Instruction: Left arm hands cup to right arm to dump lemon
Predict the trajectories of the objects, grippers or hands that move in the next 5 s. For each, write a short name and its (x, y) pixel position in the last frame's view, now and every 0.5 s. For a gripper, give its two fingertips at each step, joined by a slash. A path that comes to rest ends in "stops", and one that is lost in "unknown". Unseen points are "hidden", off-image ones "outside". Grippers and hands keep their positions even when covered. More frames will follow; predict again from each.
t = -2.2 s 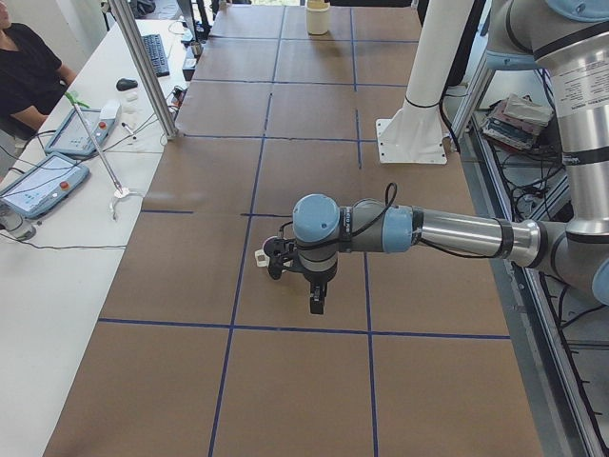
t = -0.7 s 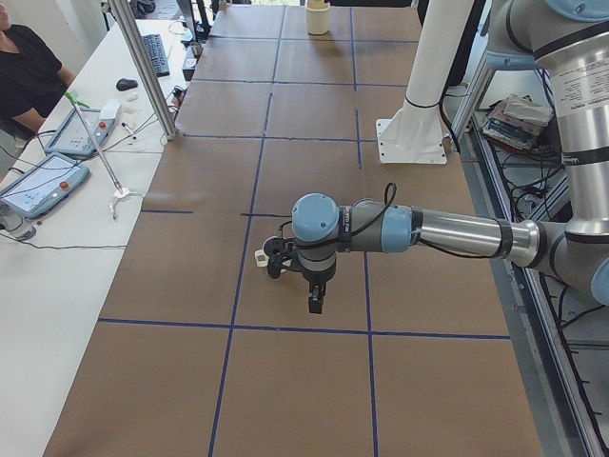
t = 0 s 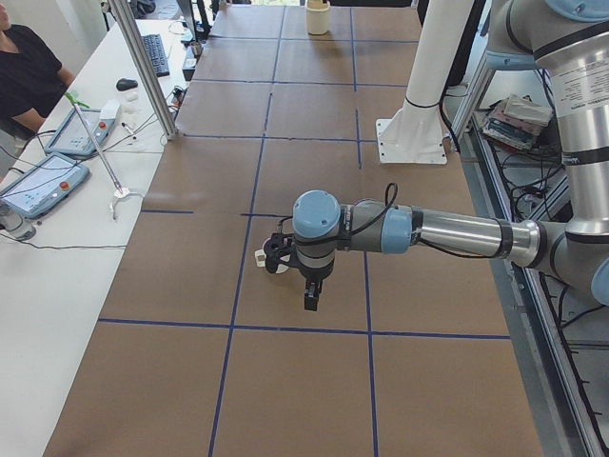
white mug: (274, 257) (274, 257) (274, 257) (271, 251) (268, 244) (265, 215) (260, 152) (266, 117) (277, 97) (288, 78) (294, 77)
robot's left gripper: (308, 301)/(314, 268) (288, 281)/(292, 251) (276, 272)/(280, 245) (282, 276)/(284, 251) (282, 270)/(281, 256) (263, 230)/(263, 229) (260, 157)/(259, 156) (275, 108)/(274, 107) (287, 85)/(287, 84) (292, 82)/(292, 81) (300, 81)/(300, 80)
robot's right gripper: (326, 7)/(325, 1) (317, 12)/(314, 6) (314, 14)/(310, 9) (314, 16)/(309, 10) (313, 17)/(308, 11) (298, 27)/(293, 20) (291, 56)/(285, 44) (303, 75)/(297, 61) (314, 82)/(306, 70) stops

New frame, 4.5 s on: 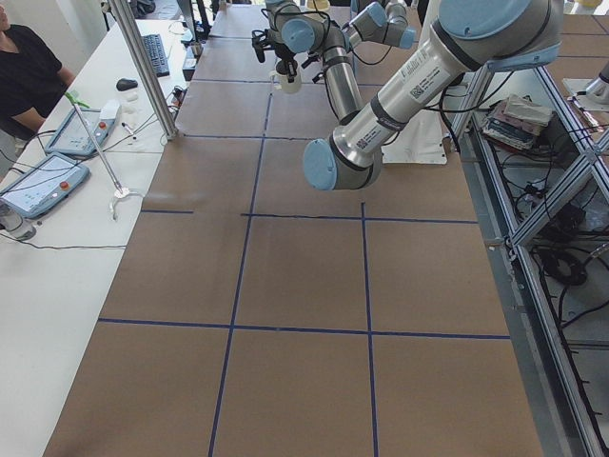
white mug: (287, 78) (294, 77) (300, 75) (303, 73) (305, 71) (306, 70) hidden hidden hidden hidden hidden
robot's left gripper: (291, 82)/(291, 81) (300, 81)/(300, 80) (303, 79)/(303, 78) (306, 77)/(306, 76) (310, 74)/(310, 73) (307, 72)/(303, 60) (288, 74)/(283, 51) (288, 81)/(283, 59) stops
robot's right gripper: (315, 83)/(305, 70) (314, 84)/(304, 70) (312, 83)/(302, 69) (312, 83)/(302, 69) (311, 84)/(303, 71) (313, 84)/(304, 72) (308, 75)/(301, 62) (300, 51)/(297, 41) (299, 32)/(297, 25) (297, 14)/(296, 9) outside/(310, 0)

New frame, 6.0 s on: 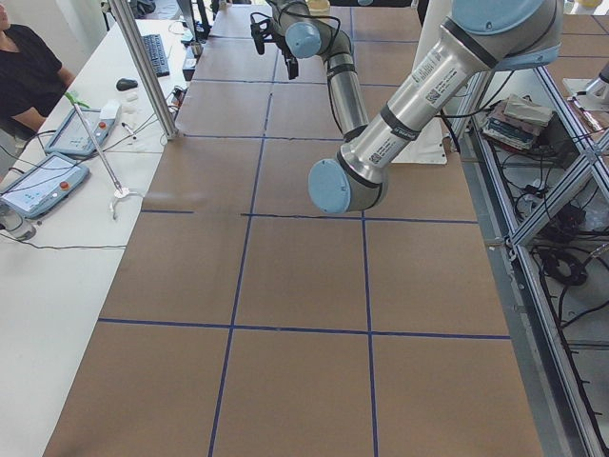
robot's left gripper: (292, 78)/(285, 55) (293, 77)/(286, 54) (293, 77)/(286, 54) (293, 77)/(286, 54) (293, 78)/(286, 55) (292, 80)/(286, 57) (291, 81)/(285, 58) (283, 77)/(276, 55) (276, 69)/(270, 48) (274, 63)/(267, 43) (284, 59)/(276, 41)
robot's right gripper: outside/(321, 0) outside outside outside outside outside outside/(276, 7) (262, 5)/(267, 13) (263, 37)/(265, 36) (277, 61)/(278, 52) (283, 67)/(282, 55)

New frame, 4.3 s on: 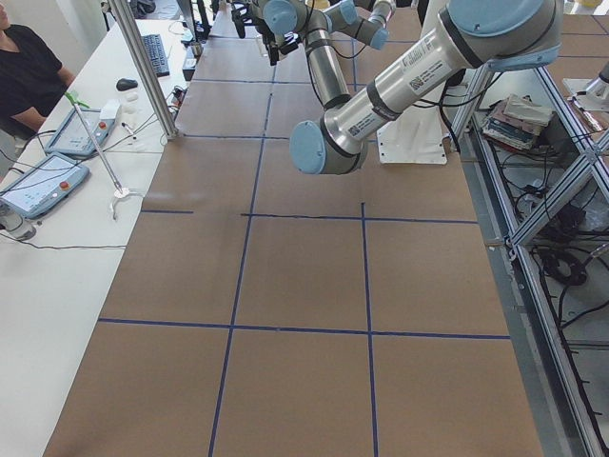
white mug: (272, 45) (277, 50) (281, 54) (284, 55) (286, 56) (287, 57) (282, 55) (287, 90) (296, 142) (299, 191) (300, 230)
robot's left gripper: (274, 65)/(267, 45) (278, 59)/(270, 40) (291, 61)/(284, 43) (293, 63)/(286, 46) (293, 62)/(288, 51) (291, 59)/(291, 58) (288, 55)/(287, 55) (289, 82)/(288, 81) (305, 147)/(305, 146) (307, 200)/(307, 199) (298, 242)/(298, 241)
robot's right gripper: (272, 55)/(274, 49) (282, 65)/(281, 53) (285, 70)/(283, 57) (288, 71)/(286, 57) (288, 70)/(285, 56) (290, 72)/(287, 57) (301, 83)/(297, 66) (304, 86)/(299, 70) (300, 67)/(295, 54) (297, 44)/(292, 33) (299, 26)/(294, 16)

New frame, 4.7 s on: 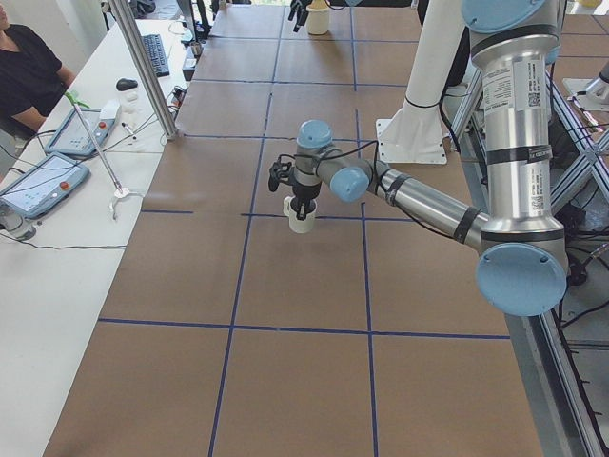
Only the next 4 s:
white mug: (300, 215) (301, 244) (302, 256) (302, 256) (302, 256) hidden hidden hidden hidden
robot's left gripper: (300, 220)/(301, 219) (300, 255)/(300, 254) (290, 268)/(291, 251) (276, 271)/(281, 240) (285, 296)/(290, 262) (296, 305)/(297, 270) (298, 308)/(301, 274) (304, 308)/(309, 274) (303, 303)/(309, 270)
robot's right gripper: (297, 34)/(293, 23) (302, 24)/(297, 14) (310, 19)/(308, 10) (318, 7)/outside (328, 8)/(327, 2) stops

